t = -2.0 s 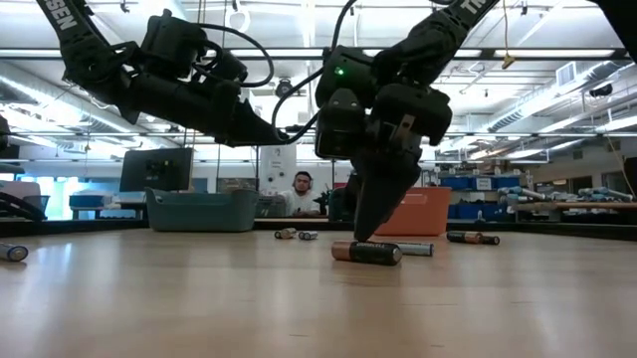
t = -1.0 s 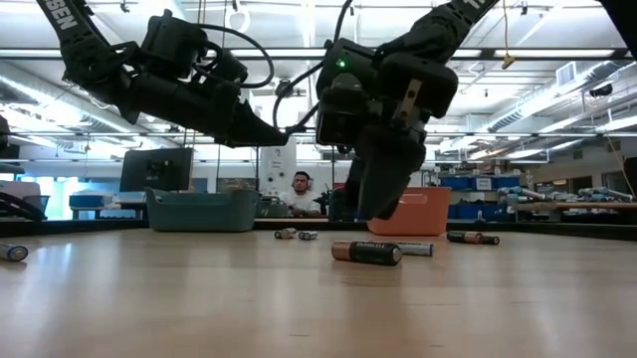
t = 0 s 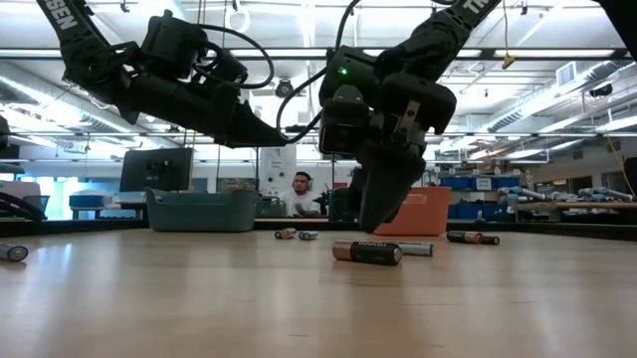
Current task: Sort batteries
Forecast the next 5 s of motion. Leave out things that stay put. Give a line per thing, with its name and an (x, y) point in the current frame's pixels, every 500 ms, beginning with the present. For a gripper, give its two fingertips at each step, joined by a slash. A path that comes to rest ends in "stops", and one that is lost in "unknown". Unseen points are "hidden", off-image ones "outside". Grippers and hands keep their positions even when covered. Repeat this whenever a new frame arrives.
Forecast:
black and copper AAA battery: (364, 246) (364, 246) (362, 246) (353, 245) (346, 245) (343, 245) (343, 245) (343, 245) (342, 244) (340, 244) (347, 222)
robot's right gripper: (367, 223)/(367, 224) (368, 237)/(367, 238) (358, 246)/(358, 246) (346, 218)/(344, 219) (347, 230)/(342, 232) (356, 236)/(346, 238) (359, 231)/(348, 231) (352, 204)/(342, 204) (355, 237)/(343, 237) (355, 257)/(349, 256) (355, 223)/(351, 223)

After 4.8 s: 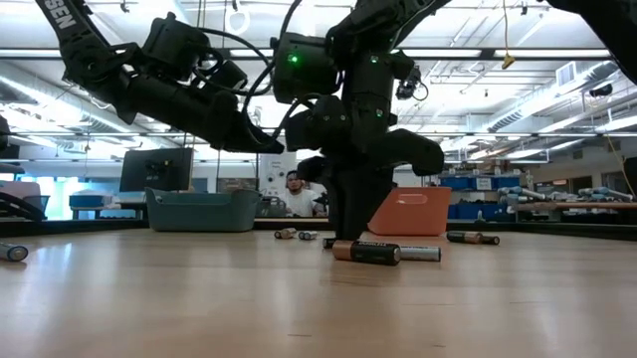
black and copper AAA battery: (342, 244) (354, 190) (375, 178) (387, 171) hidden hidden hidden hidden hidden hidden hidden
robot's left gripper: (282, 150)/(283, 149) (278, 123)/(279, 120) (276, 116)/(277, 113) (276, 117)/(276, 114) (274, 123)/(275, 120) (274, 124)/(274, 121) (273, 119)/(273, 116) (245, 111)/(242, 109) (114, 127)/(113, 126) (48, 170)/(17, 163) (32, 235)/outside
robot's right gripper: (354, 246)/(350, 245) (360, 188)/(357, 188) (384, 141)/(383, 140) (392, 197)/(392, 197) (398, 229)/(397, 228) (403, 228)/(402, 227) (401, 174)/(399, 172) (401, 126)/(401, 126) (406, 127)/(406, 128) (405, 111)/(405, 111) (408, 108)/(407, 109)

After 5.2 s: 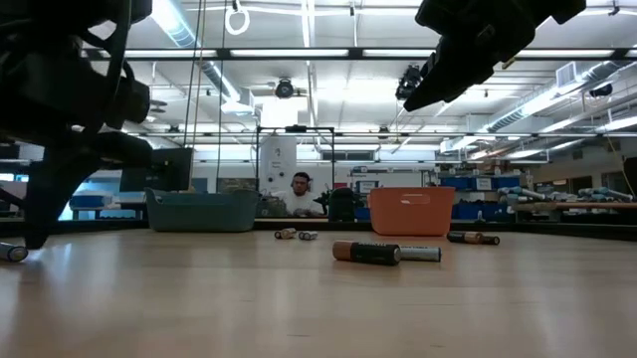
silver AA battery: (9, 253) (13, 253) (28, 233) (165, 167) (289, 99) (310, 36) (308, 29) (308, 27) stops
robot's left gripper: (31, 248)/outside outside (14, 244)/(5, 245) (169, 171)/(166, 170) (291, 103)/(290, 101) (311, 39)/(311, 36) (311, 31)/(311, 29) (311, 27)/(310, 24) (310, 32)/(310, 30) (317, 31)/(316, 29) (317, 33)/(317, 31)
robot's right gripper: (408, 108)/(407, 109) (407, 109)/(407, 109) (411, 113)/(411, 114) (422, 124)/(421, 124) (397, 104)/(396, 105) (331, 16)/(332, 32) outside/(309, 16) (306, 15)/(310, 34) (305, 12)/(308, 33) (305, 10)/(307, 31) (306, 18)/(306, 23)

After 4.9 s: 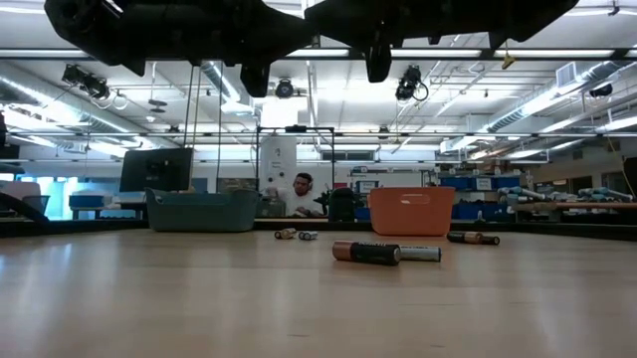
silver AA battery: (313, 27) (313, 27) (307, 17) (426, 36) (545, 54) hidden hidden hidden hidden hidden hidden
robot's left gripper: (317, 33)/(317, 31) (318, 35)/(317, 28) (316, 51)/(315, 41) (315, 67)/(315, 53) (313, 79)/(312, 68) (311, 86)/(311, 77) (309, 95)/(308, 86) stops
robot's right gripper: (306, 18)/(306, 23) (306, 18)/(306, 23) (300, 10)/(301, 15) outside (456, 52)/(455, 57) outside outside outside outside outside (586, 108)/(581, 117)

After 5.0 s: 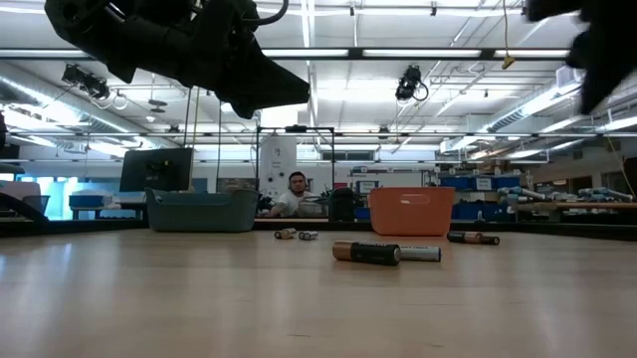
robot's left gripper: (308, 97)/(308, 89) (305, 108)/(304, 101) (304, 110)/(305, 101) (273, 173)/(276, 171) (273, 173)/(274, 172) (289, 173)/(295, 165) (304, 212)/(315, 206) (311, 227)/(324, 225) stops
robot's right gripper: (586, 108)/(581, 117) (448, 158)/(457, 162) (445, 191)/(460, 197) (421, 154)/(432, 163) (421, 137)/(427, 141) stops

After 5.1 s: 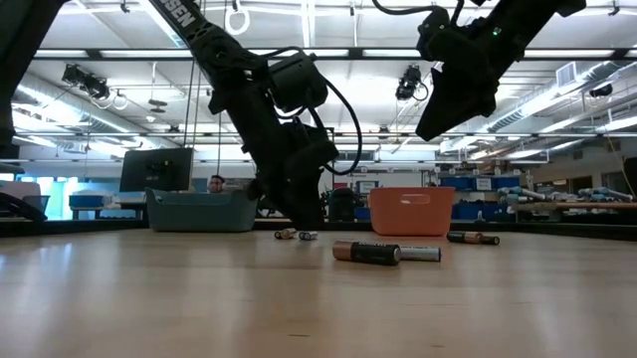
silver and black AAA battery: (311, 236) (312, 236) (319, 237) (329, 238) (335, 238) (333, 239) (333, 239) (317, 240) (308, 239) (301, 238) (304, 236)
robot's left gripper: (309, 229)/(320, 227) (313, 239)/(324, 237) (296, 246)/(302, 245) (299, 236)/(303, 235) (333, 205)/(339, 202) (334, 244)/(343, 247) (329, 248)/(334, 250) (304, 257)/(304, 257) (295, 241)/(294, 241) (298, 239)/(297, 239) (301, 237)/(301, 237)
robot's right gripper: (419, 136)/(425, 139) (417, 133)/(422, 137) (418, 133)/(422, 137) (418, 133)/(422, 137) (419, 133)/(423, 137) (422, 131)/(426, 135) (450, 99)/(449, 106) (472, 61)/(470, 67) (475, 65)/(474, 71) (496, 68)/(494, 73) (500, 72)/(497, 77)

